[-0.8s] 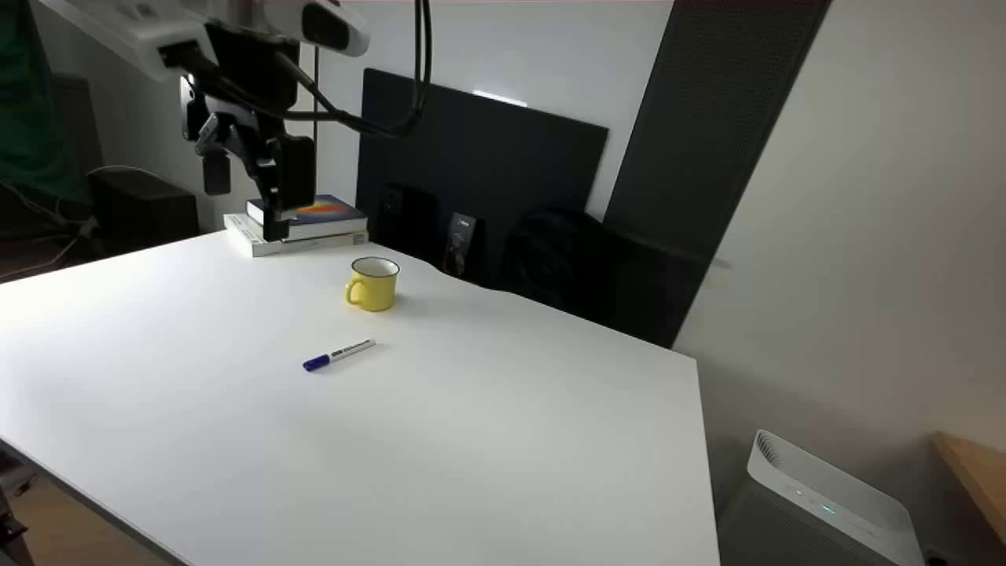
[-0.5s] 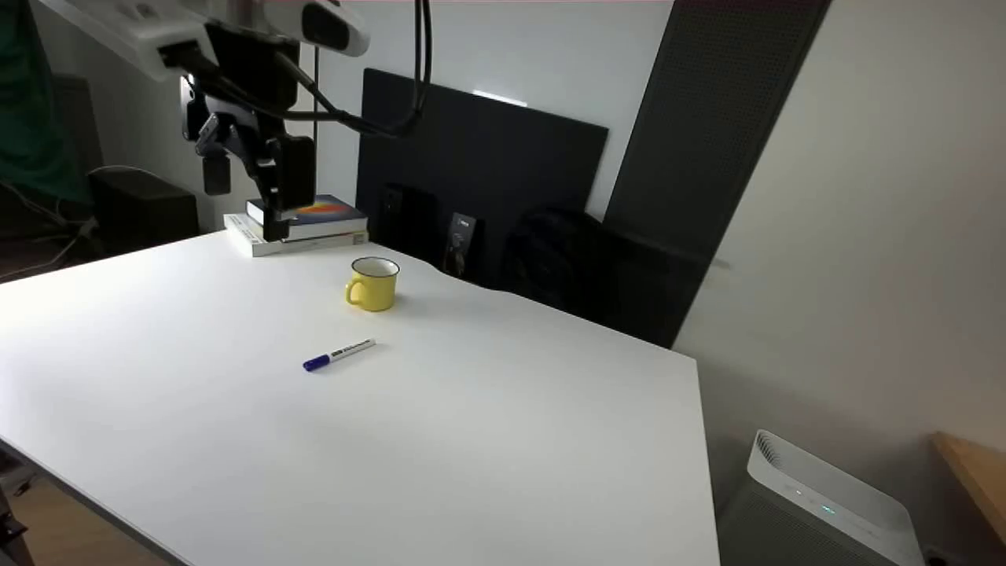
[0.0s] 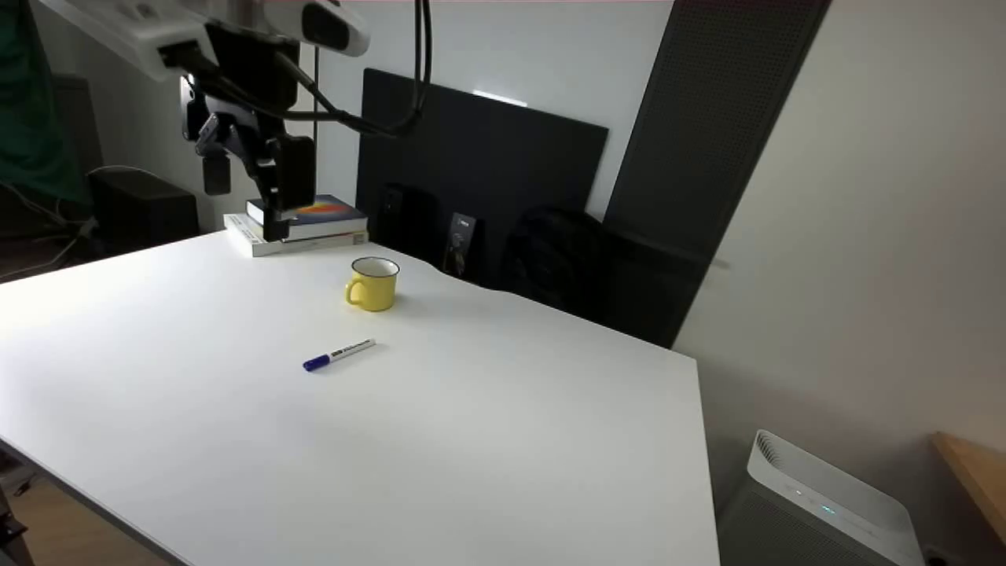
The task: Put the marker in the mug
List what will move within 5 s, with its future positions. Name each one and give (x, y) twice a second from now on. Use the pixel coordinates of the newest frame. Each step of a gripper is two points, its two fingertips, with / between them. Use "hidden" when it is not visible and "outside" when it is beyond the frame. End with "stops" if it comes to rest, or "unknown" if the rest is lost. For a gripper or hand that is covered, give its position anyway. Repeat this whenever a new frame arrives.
gripper: (276, 234)/(223, 193) (306, 276)/(255, 234) (372, 328)/(326, 290) (416, 338)/(375, 308) (426, 340)/(388, 316) (410, 329)/(376, 308) (401, 337)/(371, 316) (395, 351)/(365, 331) (393, 352)/(364, 331) (386, 352)/(358, 331) (378, 355)/(361, 342)

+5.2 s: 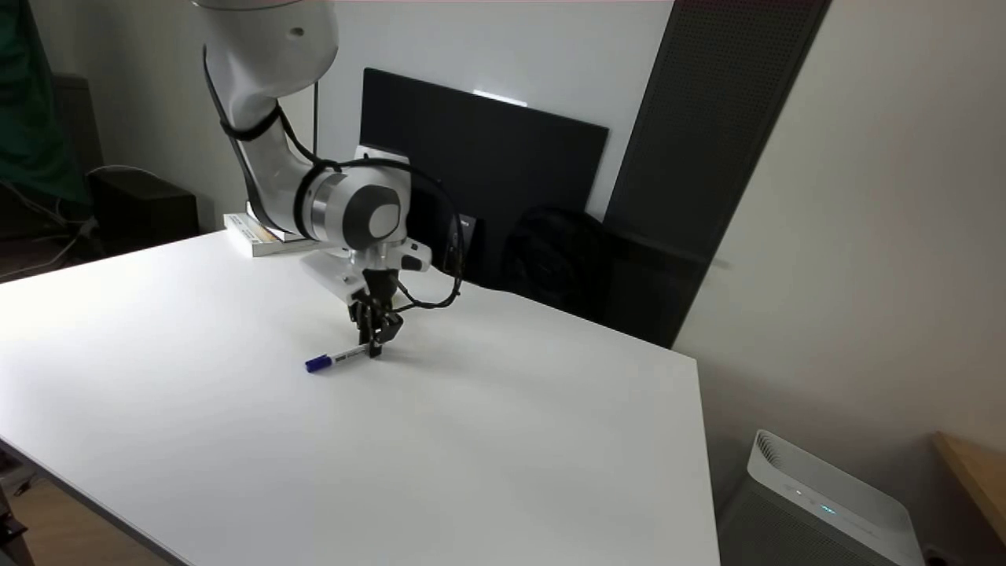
white marker with blue cap: (341, 357) (379, 347) (413, 321) (429, 279) (424, 259) (408, 248) (389, 245) (385, 245) (384, 252) (381, 262) (379, 272)
gripper: (376, 353)/(366, 345) (398, 353)/(392, 349) (450, 312)/(444, 308) (455, 256)/(449, 253) (449, 226)/(442, 224) (427, 229)/(420, 226) (406, 218)/(400, 216) (402, 223)/(396, 221) (404, 233)/(397, 230) (412, 248)/(396, 241) (428, 257)/(397, 244)

